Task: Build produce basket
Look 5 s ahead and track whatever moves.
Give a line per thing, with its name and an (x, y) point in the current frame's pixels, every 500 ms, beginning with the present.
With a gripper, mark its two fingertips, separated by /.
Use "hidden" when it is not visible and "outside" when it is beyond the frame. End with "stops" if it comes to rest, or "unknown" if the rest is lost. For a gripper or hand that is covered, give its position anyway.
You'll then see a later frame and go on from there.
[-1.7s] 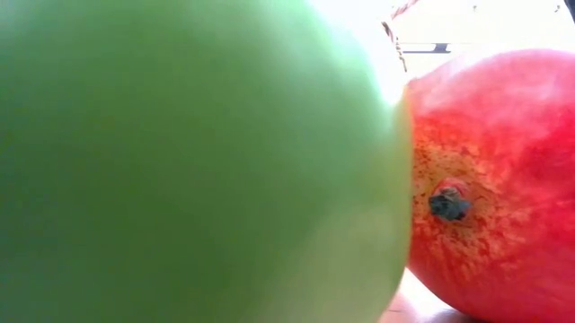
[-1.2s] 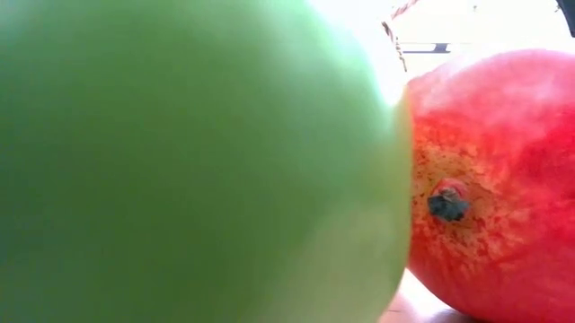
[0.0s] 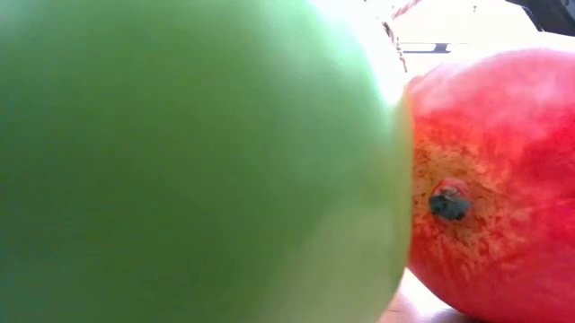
robot's right gripper: (270, 107)/(303, 132) (306, 98)/(334, 131) (294, 40)/(328, 95) outside outside/(337, 2) (351, 14)/(366, 38) (359, 53)/(378, 64) (376, 121)/(399, 122) (391, 157)/(416, 157) (390, 173)/(419, 173) (396, 188)/(425, 186)

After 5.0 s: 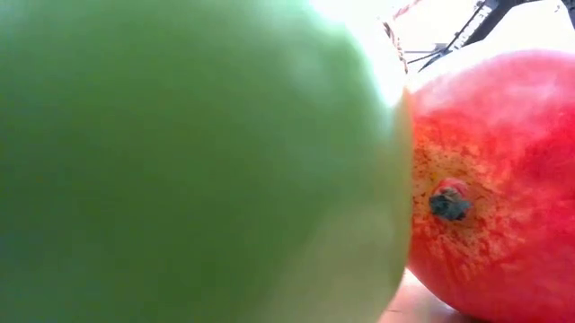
robot's right gripper: (396, 188)/(425, 186) (401, 194)/(429, 190) (398, 192)/(425, 188) (395, 189)/(420, 186) (388, 175)/(414, 175) (379, 114)/(406, 126) (358, 35)/(376, 70) outside outside outside outside

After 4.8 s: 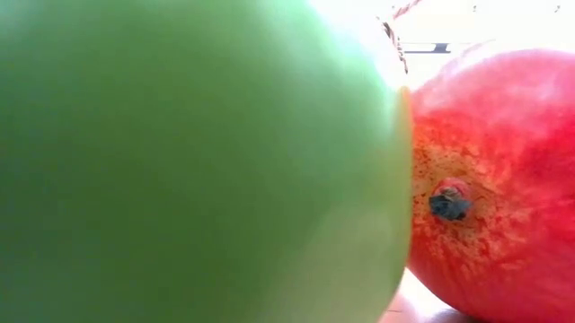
robot's right gripper: outside outside outside outside outside outside outside outside/(313, 27) outside/(316, 8) outside outside

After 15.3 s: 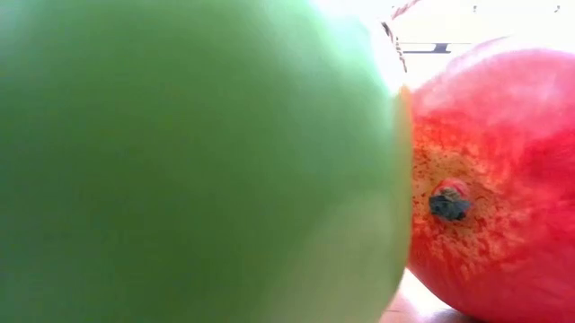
woven basket: (270, 94) (270, 94) (270, 94) (270, 94) (274, 87) (278, 80) (281, 78) (284, 84) (287, 89) stops
robot's right gripper: outside outside outside (278, 55)/(270, 43) (273, 110)/(261, 91) (277, 92)/(257, 87) (284, 72)/(258, 86) (247, 43)/(246, 50) (256, 0)/(275, 1) outside outside

